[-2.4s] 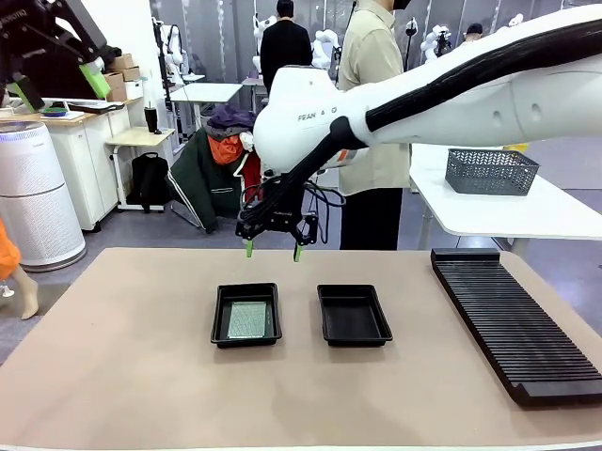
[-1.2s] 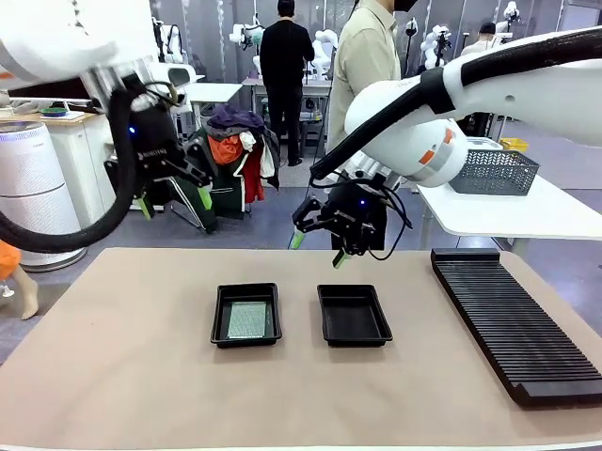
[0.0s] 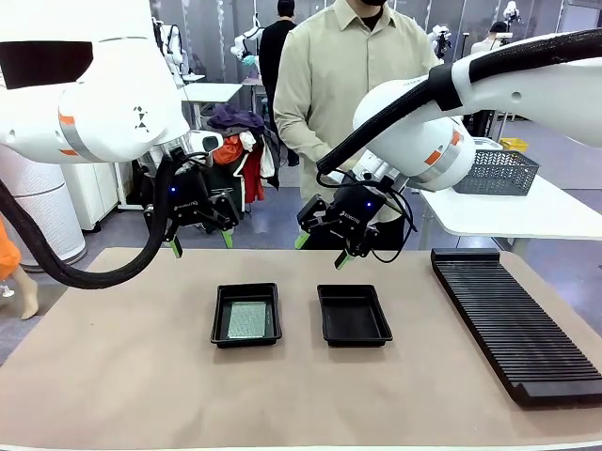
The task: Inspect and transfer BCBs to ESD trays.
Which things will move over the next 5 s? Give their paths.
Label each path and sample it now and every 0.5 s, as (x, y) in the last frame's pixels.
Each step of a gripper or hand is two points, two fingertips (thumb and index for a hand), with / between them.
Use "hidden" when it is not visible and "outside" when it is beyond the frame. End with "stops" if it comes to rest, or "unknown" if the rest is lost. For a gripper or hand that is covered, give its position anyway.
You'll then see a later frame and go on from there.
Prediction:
green circuit board: (388, 184) (517, 214) (520, 291) (514, 297) (511, 304) stops
hand on the left: (369, 175)/(373, 183) (313, 212)/(309, 222) (317, 206)/(313, 215) (315, 205)/(312, 214) (309, 204)/(306, 213) (298, 216)/(294, 223) (294, 229)/(291, 236) (308, 236)/(306, 245) (358, 224)/(353, 233) (388, 217)/(382, 225) outside
hand on the right: outside (520, 198)/(527, 206) (523, 274)/(529, 283) (514, 279)/(526, 291) (508, 281)/(526, 295) (486, 245)/(498, 256) (468, 219)/(474, 227) outside outside outside outside
robot's left gripper: (228, 246)/(182, 254) (228, 245)/(182, 253) (228, 261)/(183, 267) (228, 284)/(185, 288) (237, 300)/(195, 302) (237, 310)/(197, 313) (236, 311)/(202, 314) (231, 312)/(207, 314) (225, 314)/(211, 316) (220, 315)/(217, 315) (219, 314)/(217, 315)

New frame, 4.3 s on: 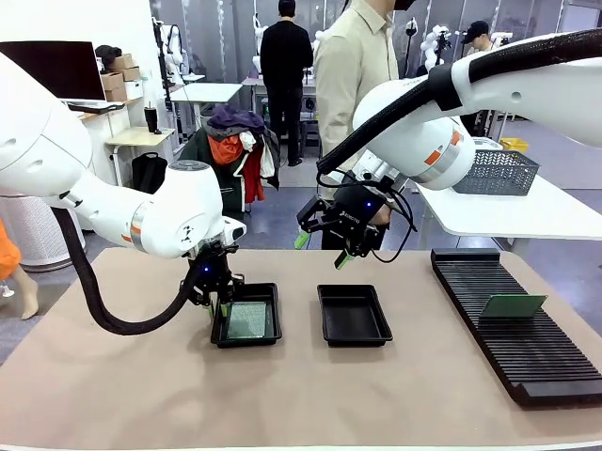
black plastic tray: (246, 315) (246, 315) (245, 315) (244, 315) (239, 311) (234, 308) (204, 297) (152, 297) (122, 302) (123, 306) (124, 310)
green circuit board: (247, 319) (247, 320) (246, 320) (245, 320) (240, 316) (235, 313) (207, 303) (156, 303) (127, 307) (129, 311) (130, 316)
robot's left gripper: (222, 315)/(214, 315) (219, 314)/(217, 315) (218, 315)/(217, 315) (218, 315)/(217, 315) (218, 313)/(217, 313) (213, 307)/(212, 307) (182, 295)/(181, 295) (131, 294)/(130, 295) (103, 299)/(101, 300) (104, 304)/(103, 305) (104, 309)/(103, 310)

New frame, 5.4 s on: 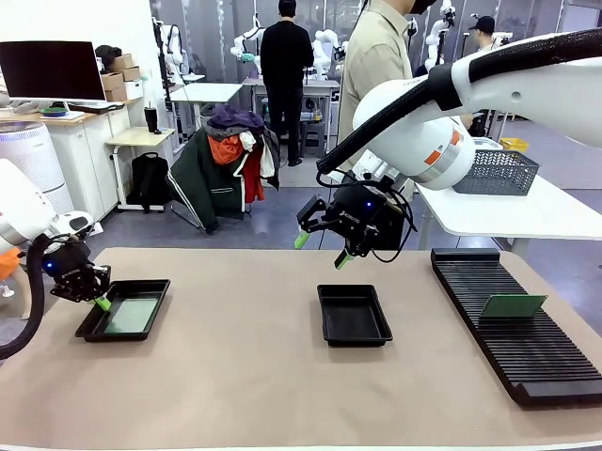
robot's left gripper: (108, 308)/(102, 310) (110, 301)/(89, 307) (100, 285)/(61, 294) (85, 265)/(41, 268) (84, 254)/(40, 253) stops
robot's right gripper: (335, 266)/(298, 247) (335, 266)/(298, 247) (335, 266)/(298, 247) (335, 266)/(298, 247) (335, 266)/(298, 247) (335, 266)/(298, 247) (335, 266)/(298, 247) (335, 266)/(298, 247) (340, 261)/(302, 243) (407, 245)/(371, 236) (494, 229)/(467, 231)

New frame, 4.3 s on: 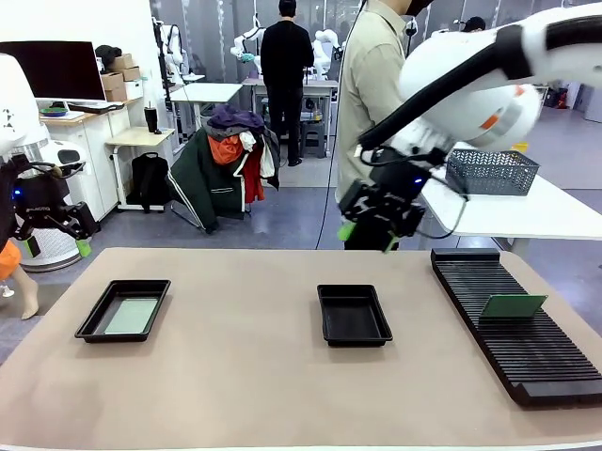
hand on the left: outside outside outside (403, 196)/(396, 202) (375, 205)/(370, 210) (363, 208)/(358, 213) (375, 212)/(369, 218) (394, 218)/(388, 223) (402, 225)/(395, 230) (403, 223)/(395, 229) (399, 215)/(391, 222)
robot's right gripper: (375, 252)/(337, 239) (459, 233)/(427, 229) (540, 222)/(528, 236) (574, 223)/(599, 250) (582, 216)/outside (583, 209)/outside (582, 211)/outside (566, 217)/(600, 249) (548, 237)/(579, 270) (530, 251)/(559, 284) (519, 268)/(545, 299)

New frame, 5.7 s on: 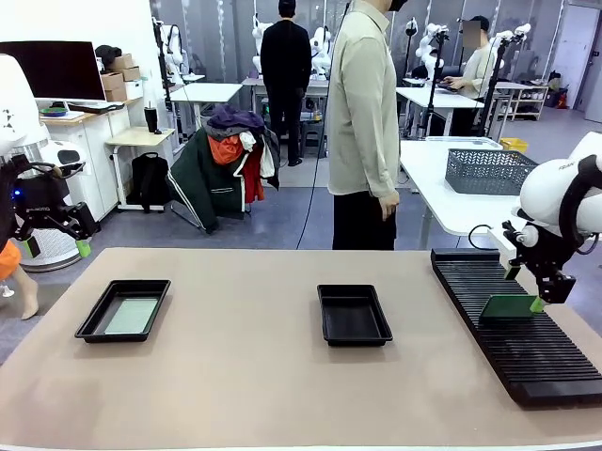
green circuit board: (513, 306) (513, 306) (513, 306) (513, 306) (513, 306) (513, 306) (513, 306) (513, 306) (512, 306) (512, 306) (527, 280)
hand on the left: (397, 207)/(390, 217) (395, 201)/(392, 219) (394, 201)/(390, 218) (393, 203)/(386, 215) (393, 206)/(383, 214) (390, 209)/(383, 216) (393, 213)/(386, 221) (390, 219)/(383, 226) (392, 224)/(384, 230) (396, 227)/(388, 234) (399, 227)/(391, 234)
robot's right gripper: (510, 280)/(534, 309) (506, 285)/(529, 313) (505, 290)/(527, 320) (504, 293)/(524, 320) (506, 296)/(522, 319) (509, 298)/(521, 316) (512, 300)/(521, 313) (514, 304)/(518, 311) (516, 307)/(516, 308) (516, 305)/(516, 306) (530, 281)/(531, 282)

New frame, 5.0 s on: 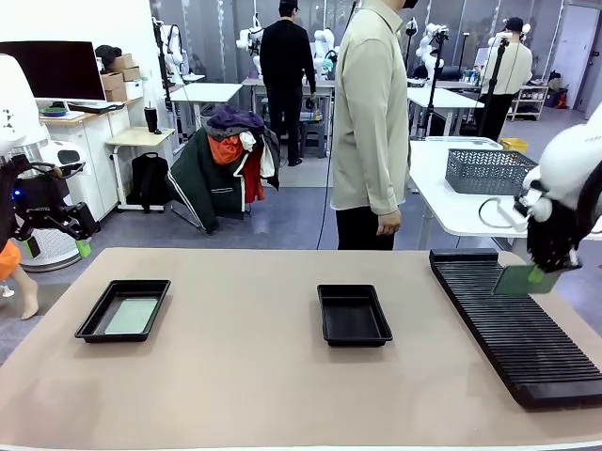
green circuit board: (527, 280) (577, 221) (595, 197) (600, 187) (600, 187) (585, 187) (536, 204) (487, 221) (440, 239) (397, 259) (371, 276)
hand on the left: (399, 227)/(391, 234) (397, 229)/(389, 236) (394, 230)/(387, 236) (391, 228)/(384, 234) (389, 219)/(383, 225) (394, 210)/(388, 216) (395, 213)/(388, 218) (396, 215)/(388, 220) (398, 217)/(391, 223) (403, 220)/(396, 225) (404, 219)/(397, 225)
robot's right gripper: (530, 281)/(531, 282) (580, 221)/(581, 222) outside outside outside (592, 188)/(593, 189) (545, 192)/(545, 192) (492, 214)/(492, 213) (440, 242)/(440, 241) (399, 260)/(399, 259) (373, 277)/(373, 276)

